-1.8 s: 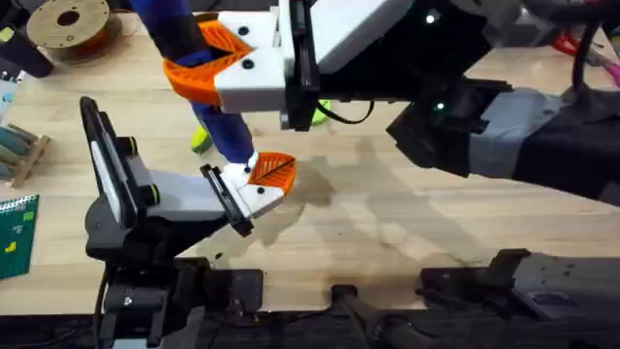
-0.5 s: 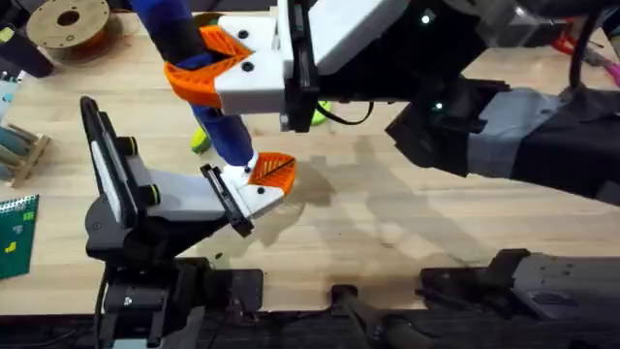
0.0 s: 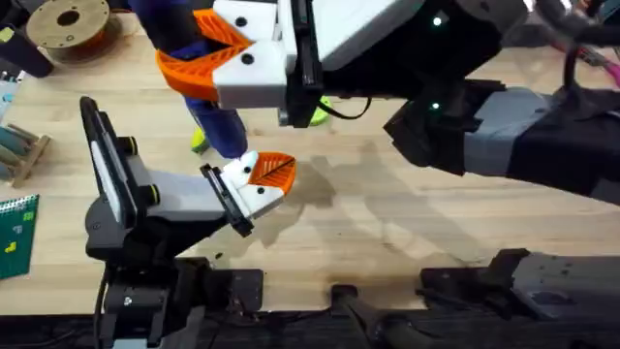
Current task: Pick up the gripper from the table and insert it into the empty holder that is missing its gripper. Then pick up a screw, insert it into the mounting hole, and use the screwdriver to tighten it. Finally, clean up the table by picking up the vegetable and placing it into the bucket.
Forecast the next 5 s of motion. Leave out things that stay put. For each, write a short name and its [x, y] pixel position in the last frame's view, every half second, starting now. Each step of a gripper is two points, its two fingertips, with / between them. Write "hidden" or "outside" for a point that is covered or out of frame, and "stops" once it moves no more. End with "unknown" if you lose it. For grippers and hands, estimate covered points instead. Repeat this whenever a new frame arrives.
blue electric screwdriver: [189, 65] [237, 53] [333, 32] [381, 36] [394, 61] [401, 74] stops
left gripper: [294, 157]/[295, 160] [294, 157]/[295, 160] [294, 157]/[295, 160] [294, 157]/[295, 160] [294, 157]/[295, 160] [294, 157]/[295, 160] [293, 156]/[297, 161] [292, 154]/[298, 164] [280, 139]/[311, 180] [259, 131]/[299, 169] [211, 116]/[268, 140]
right gripper: [157, 53]/[183, 15] [194, 24]/[219, 0] [300, 19]/[321, 1] [357, 33]/[374, 8] [372, 66]/[382, 43] [379, 87]/[386, 65] [385, 88]/[391, 63] [391, 83]/[396, 55] [389, 41]/[401, 8] [405, 23]/[419, 0] [421, 14]/[433, 0]

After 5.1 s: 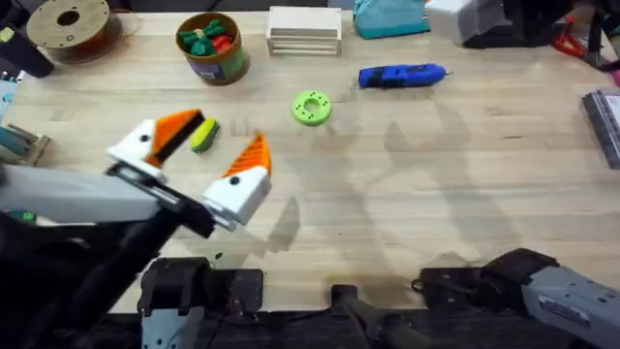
yellow and green toy corn: [204, 135] [204, 135] hidden [204, 135] [204, 135] [204, 135] [206, 136] [195, 70] [197, 15] [211, 17] [222, 34]
left gripper: [201, 112]/[262, 134] [193, 125]/[255, 136] [186, 130]/[244, 139] [189, 134]/[240, 147] [189, 136]/[234, 151] [191, 135]/[233, 149] [198, 135]/[225, 146] [186, 70]/[205, 76] [187, 16]/[206, 21] [201, 16]/[220, 21] [210, 29]/[231, 33]

